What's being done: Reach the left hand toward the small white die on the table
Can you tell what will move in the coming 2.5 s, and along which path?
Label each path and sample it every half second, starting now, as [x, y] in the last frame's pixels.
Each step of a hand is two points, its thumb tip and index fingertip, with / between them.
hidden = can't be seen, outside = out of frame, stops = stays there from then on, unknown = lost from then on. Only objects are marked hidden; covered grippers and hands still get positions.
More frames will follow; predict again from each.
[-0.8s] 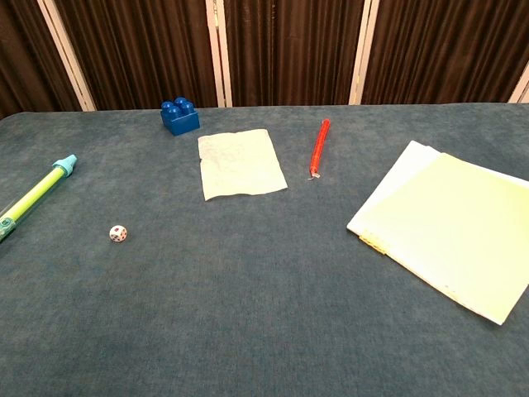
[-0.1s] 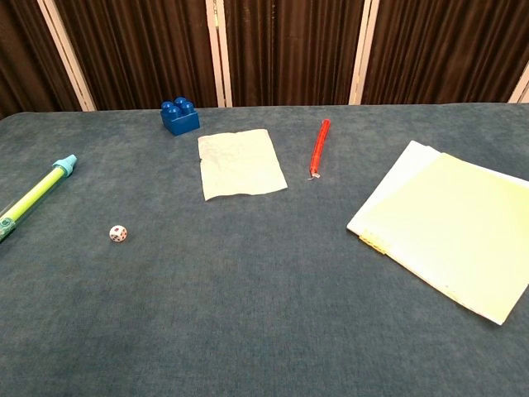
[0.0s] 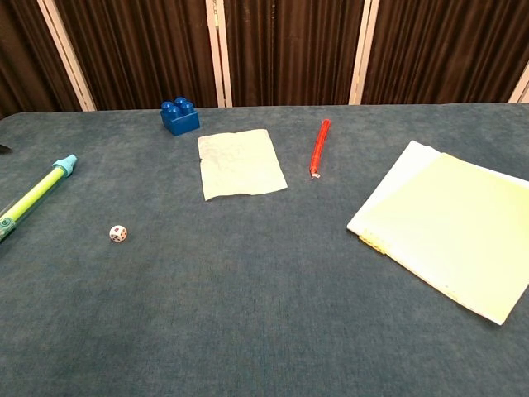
black and silver robot hand: [0, 184]/[12, 151] [42, 216]/[73, 185] [73, 245]/[120, 215] [66, 260]/[114, 228] [66, 275]/[117, 242] [60, 285]/[114, 253]

